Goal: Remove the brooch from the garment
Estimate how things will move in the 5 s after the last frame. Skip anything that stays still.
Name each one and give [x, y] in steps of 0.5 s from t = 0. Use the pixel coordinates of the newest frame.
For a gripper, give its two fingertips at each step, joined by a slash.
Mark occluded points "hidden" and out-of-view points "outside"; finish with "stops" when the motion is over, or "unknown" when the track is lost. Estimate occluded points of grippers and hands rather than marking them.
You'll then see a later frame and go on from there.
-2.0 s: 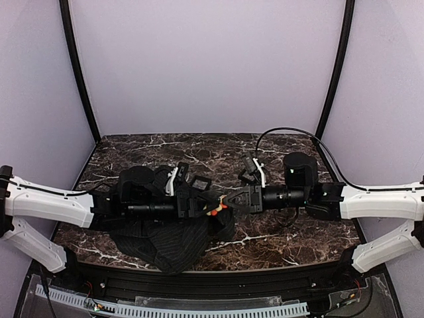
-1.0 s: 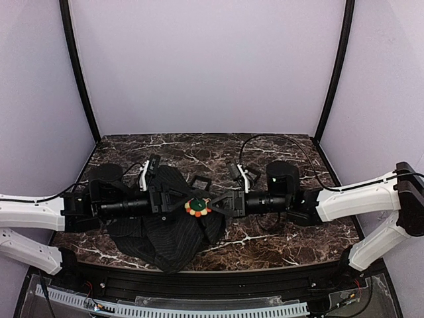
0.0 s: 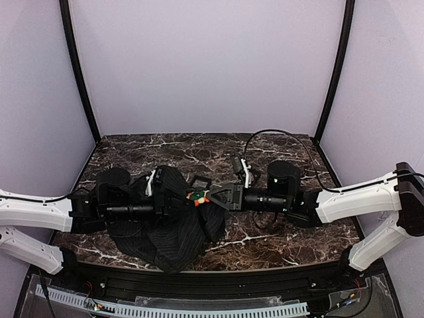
flower brooch with green centre: [199, 197] [198, 197] [197, 196] [195, 196] [189, 201] [184, 205] [178, 203] [167, 188] [163, 176] stops
dark pinstriped garment: [168, 221] [168, 221] [168, 221] [168, 221] [168, 222] [168, 222] [167, 221] [164, 218] [161, 215] [158, 215] [154, 218]
left gripper: [189, 201]/[188, 205] [191, 199]/[190, 202] [190, 198]/[188, 201] [188, 197]/[187, 200] [182, 201]/[180, 204] [176, 205]/[175, 208] [170, 203]/[169, 206] [160, 189]/[159, 192] [157, 178]/[156, 181] stops
right gripper: [207, 193]/[208, 197] [207, 190]/[208, 194] [207, 186]/[209, 190] [207, 181]/[209, 186] [193, 167]/[194, 171] [180, 164]/[181, 168] [181, 181]/[180, 186] [183, 188]/[183, 192] [182, 191]/[183, 195] [178, 189]/[179, 194] [158, 191]/[159, 196]

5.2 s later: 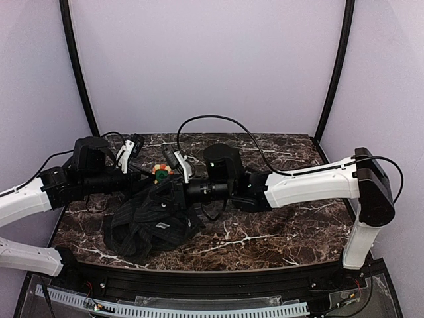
flower brooch with green centre: [162, 175] [157, 170] [153, 165] [154, 167] [154, 171] [152, 170] [150, 173] [152, 177] [154, 177] [157, 177] [162, 178]
left gripper: [155, 176]/[154, 180] [151, 173]/[150, 176] [147, 169]/[147, 172] [148, 172]/[148, 175] [148, 176]/[148, 179] [147, 176]/[147, 179] [145, 177]/[145, 181] [147, 181]/[147, 184] [148, 181]/[148, 185] [150, 182]/[150, 185] [155, 183]/[154, 186]
right gripper: [150, 192]/[150, 197] [154, 191]/[155, 195] [169, 182]/[170, 185] [163, 184]/[164, 188] [147, 189]/[148, 194] [155, 185]/[156, 189] [180, 172]/[181, 175] [171, 172]/[172, 175] [165, 172]/[165, 175] [166, 171]/[167, 174] [170, 171]/[170, 174]

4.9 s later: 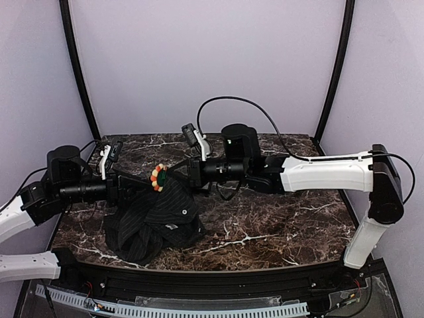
flower brooch with green centre: [159, 178] [172, 180] [172, 181] [170, 182] [170, 183] [172, 187] [172, 191] stops
dark pinstriped garment: [154, 218] [156, 219] [156, 220] [156, 221] [156, 221] [157, 219] [160, 221] stops
left gripper: [152, 183]/[152, 186] [165, 182]/[164, 185] [174, 182]/[173, 185] [175, 184]/[175, 186] [175, 184]/[174, 186] [174, 188]/[174, 191] [175, 192]/[174, 195] [174, 194]/[173, 197] [172, 195]/[171, 197] [174, 190]/[173, 195] [174, 182]/[172, 186]
right gripper: [167, 170]/[168, 174] [179, 172]/[180, 175] [179, 174]/[180, 177] [176, 175]/[177, 179] [176, 176]/[176, 180] [188, 172]/[189, 176] [180, 180]/[181, 184] [176, 185]/[177, 189] [173, 188]/[174, 192] stops

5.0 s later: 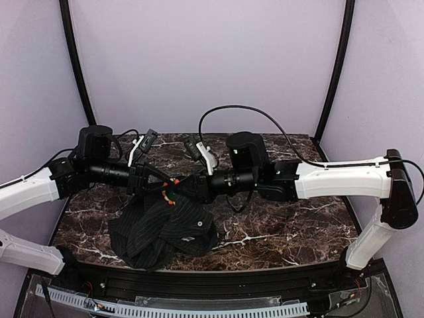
flower brooch with green centre: [171, 191] [171, 193] [171, 193] [172, 192] [170, 190] [170, 191] [171, 186] [171, 182] stops
right gripper: [172, 187]/[172, 191] [172, 189]/[172, 192] [172, 189]/[173, 193] [173, 191]/[174, 195] [178, 189]/[179, 193] [176, 187]/[177, 190] [176, 183]/[177, 187] stops

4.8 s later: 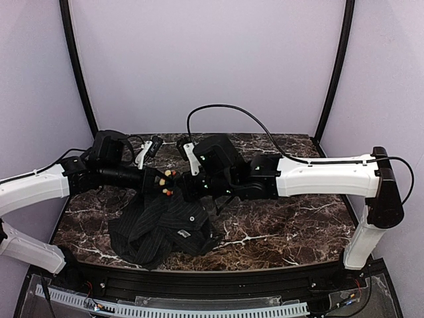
flower brooch with green centre: [168, 182] [171, 184] [173, 187] [174, 191] stops
left gripper: [174, 182]/[173, 186] [177, 184]/[176, 187] [179, 188]/[177, 191] [180, 192]/[179, 195] [182, 194]/[180, 198] [182, 196]/[181, 198] [183, 193]/[181, 196] stops
right gripper: [174, 180]/[175, 184] [178, 181]/[179, 184] [179, 181]/[180, 185] [181, 181]/[181, 186] [181, 182]/[182, 186] [180, 183]/[181, 187] [181, 182]/[181, 187] [183, 180]/[184, 184] [182, 179]/[184, 184] [180, 183]/[181, 187] [178, 182]/[178, 186]

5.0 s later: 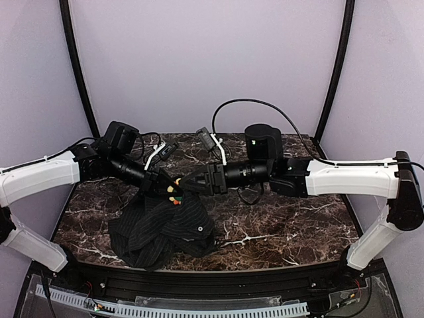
flower brooch with green centre: [177, 191] [176, 191] [176, 191] [175, 188] [175, 186] [174, 186] [172, 187] [147, 149] [139, 142] [137, 144] [135, 146]
dark pinstriped garment: [162, 224] [162, 224] [162, 224] [162, 223] [162, 222] [163, 222] [167, 217] [166, 220] [162, 221] [158, 221] [156, 221]
left gripper: [183, 192]/[182, 195] [183, 192]/[182, 195] [183, 191]/[182, 195] [181, 189]/[180, 192] [180, 187]/[179, 190] [178, 186]/[177, 189] [176, 187]/[175, 190] [149, 149]/[148, 152] [141, 141]/[140, 145] [138, 142]/[136, 147] [136, 143]/[134, 148]
right gripper: [178, 182]/[178, 185] [175, 181]/[176, 185] [172, 179]/[173, 183] [177, 192]/[178, 196] [182, 200]/[184, 205] [189, 197]/[190, 201] [194, 184]/[195, 188] [187, 211]/[188, 215] [177, 219]/[179, 224] [167, 222]/[168, 226] [161, 223]/[162, 228]

